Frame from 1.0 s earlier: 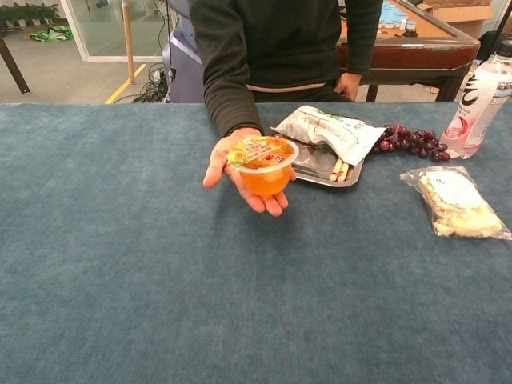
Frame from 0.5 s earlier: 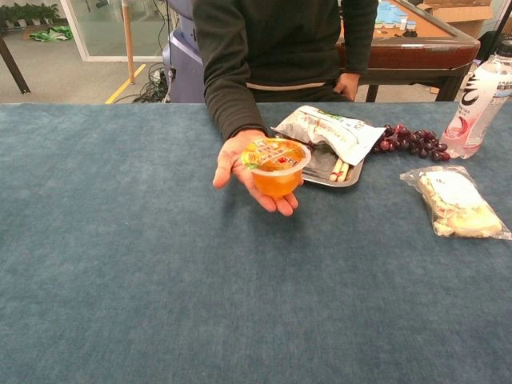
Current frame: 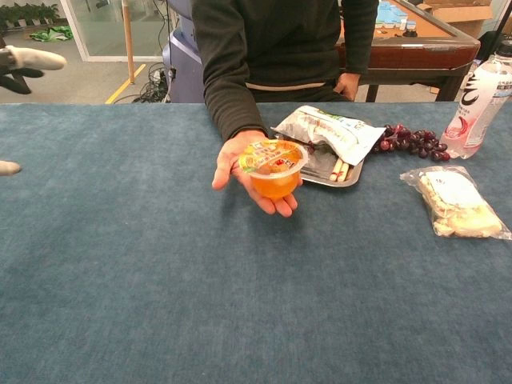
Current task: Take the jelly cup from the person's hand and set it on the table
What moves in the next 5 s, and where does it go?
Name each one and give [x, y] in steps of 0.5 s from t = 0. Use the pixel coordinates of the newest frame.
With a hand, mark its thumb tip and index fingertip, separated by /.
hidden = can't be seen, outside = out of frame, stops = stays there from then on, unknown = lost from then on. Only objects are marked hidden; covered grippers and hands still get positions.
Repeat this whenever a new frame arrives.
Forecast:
orange jelly cup: [274, 168] [274, 169] [273, 170] [276, 170] [279, 169] [271, 167] [185, 122] [149, 166] [144, 191] stops
white robot hand: [19, 168]/[65, 62] [146, 158]/[206, 67] [216, 170]/[290, 97] [256, 191]/[336, 133] [256, 201]/[320, 158] [265, 201]/[305, 162] [182, 152]/[218, 121] [145, 194]/[183, 164] [136, 203]/[175, 160] [77, 172]/[115, 104] [1, 158]/[31, 78]
human hand on the left: [217, 186]/[271, 212] [217, 188]/[271, 212] [217, 191]/[271, 214] [220, 191]/[274, 214] [230, 181]/[276, 214] [228, 182]/[267, 214] [246, 181]/[277, 198] [247, 181]/[279, 193] [248, 180]/[279, 191] stops

